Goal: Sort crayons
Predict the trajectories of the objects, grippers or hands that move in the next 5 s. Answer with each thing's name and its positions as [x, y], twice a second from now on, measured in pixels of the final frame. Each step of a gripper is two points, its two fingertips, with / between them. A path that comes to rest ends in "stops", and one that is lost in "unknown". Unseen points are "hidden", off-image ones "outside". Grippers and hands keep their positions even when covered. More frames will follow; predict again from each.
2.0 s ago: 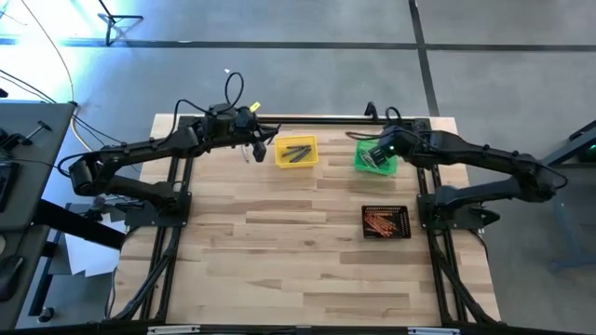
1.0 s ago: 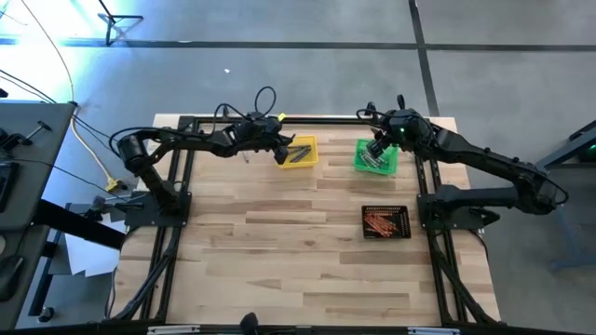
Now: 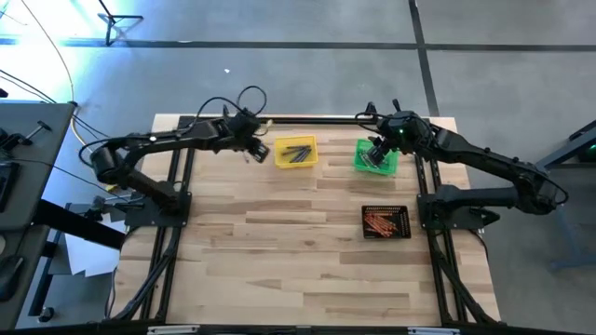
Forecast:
gray crayon: [245, 154] hidden hidden hidden [241, 159] [248, 153] [298, 128] [327, 135] [339, 139] [346, 140] [346, 140]
robot's left gripper: [259, 140]/[263, 143] [240, 146]/[245, 149] [243, 150]/[248, 153] [240, 152]/[245, 154] [241, 158]/[243, 158] [253, 149]/[253, 149] [299, 126]/[299, 126] [328, 132]/[328, 132] [346, 136]/[346, 136] [348, 140]/[348, 140] [350, 141]/[350, 141]
robot's right gripper: [369, 138]/[375, 133] [369, 138]/[374, 132] [371, 140]/[376, 134] [371, 140]/[376, 135] [371, 141]/[376, 135] [366, 145]/[371, 140] [347, 151]/[350, 146] [345, 150]/[347, 145] [344, 152]/[346, 146] [344, 148]/[345, 141] [337, 147]/[339, 140]

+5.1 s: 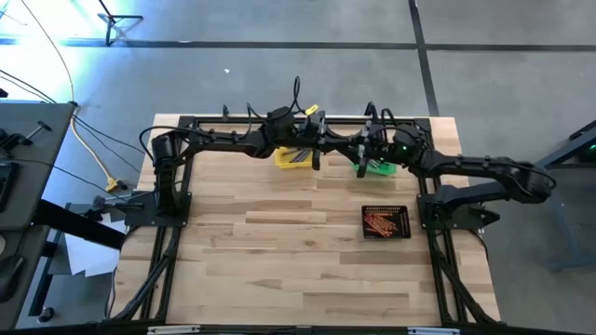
gray crayon: [346, 140] [351, 138] hidden hidden [371, 158] stops
robot's left gripper: [350, 142]/[350, 142] [350, 139]/[349, 141] [343, 137]/[344, 144] [342, 141]/[342, 147] [340, 139]/[340, 145] [317, 143]/[317, 150] [281, 139]/[283, 146] [265, 138]/[267, 145] [264, 138]/[267, 145] [264, 141]/[266, 148] [265, 146]/[266, 154]
robot's right gripper: [335, 146]/[337, 139] [338, 136]/[338, 136] [376, 147]/[376, 147] [373, 161]/[375, 160] [372, 158]/[377, 155] [377, 149]/[380, 144] [377, 154]/[380, 148] [376, 155]/[379, 150] [374, 164]/[377, 160] [380, 159]/[382, 154] [382, 157]/[384, 152]

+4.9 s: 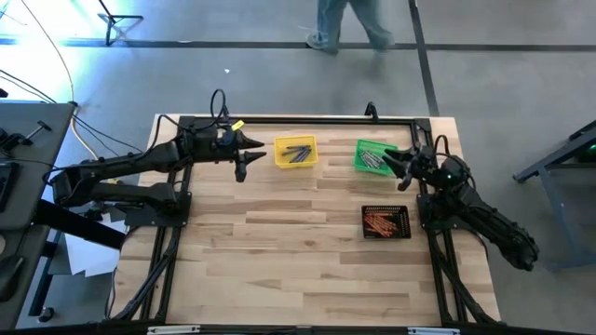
robot's left gripper: [264, 145]/[266, 153] [271, 156]/[271, 164] [272, 176]/[271, 184] [255, 186]/[254, 194] [246, 182]/[246, 190] [239, 177]/[239, 185] [235, 177]/[234, 184] [231, 165]/[231, 172] [229, 159]/[230, 165] stops

